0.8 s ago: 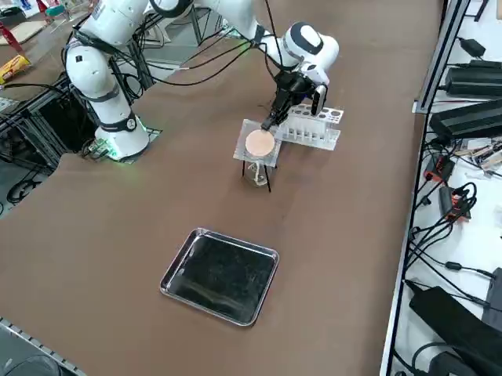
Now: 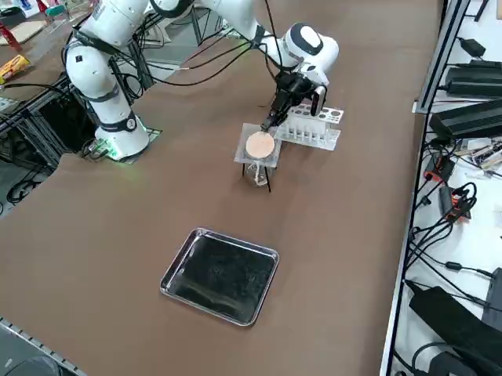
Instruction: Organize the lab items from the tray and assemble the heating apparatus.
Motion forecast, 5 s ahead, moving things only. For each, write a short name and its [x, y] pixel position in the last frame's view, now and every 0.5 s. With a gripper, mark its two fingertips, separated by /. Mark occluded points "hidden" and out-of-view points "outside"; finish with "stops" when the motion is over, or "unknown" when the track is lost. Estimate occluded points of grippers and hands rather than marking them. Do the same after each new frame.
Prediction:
gripper: [263, 130]/[263, 132] [262, 128]/[263, 133] [260, 118]/[261, 131] [261, 113]/[262, 128] [263, 94]/[272, 107] [260, 74]/[279, 84] [243, 59]/[267, 61] [210, 66]/[242, 55] [206, 74]/[239, 60] [215, 73]/[243, 53] [209, 61]/[235, 41]

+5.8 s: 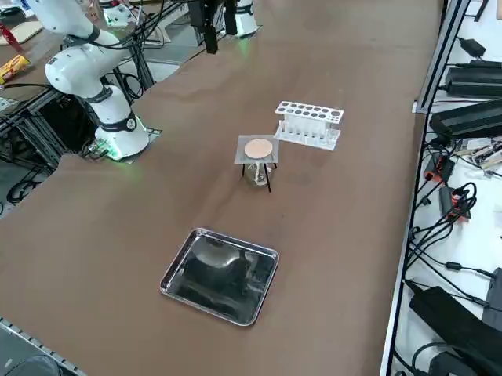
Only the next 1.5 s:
gripper: [212, 52]/[233, 35] [222, 46]/[239, 29] [227, 39]/[242, 23] [229, 38]/[244, 20]

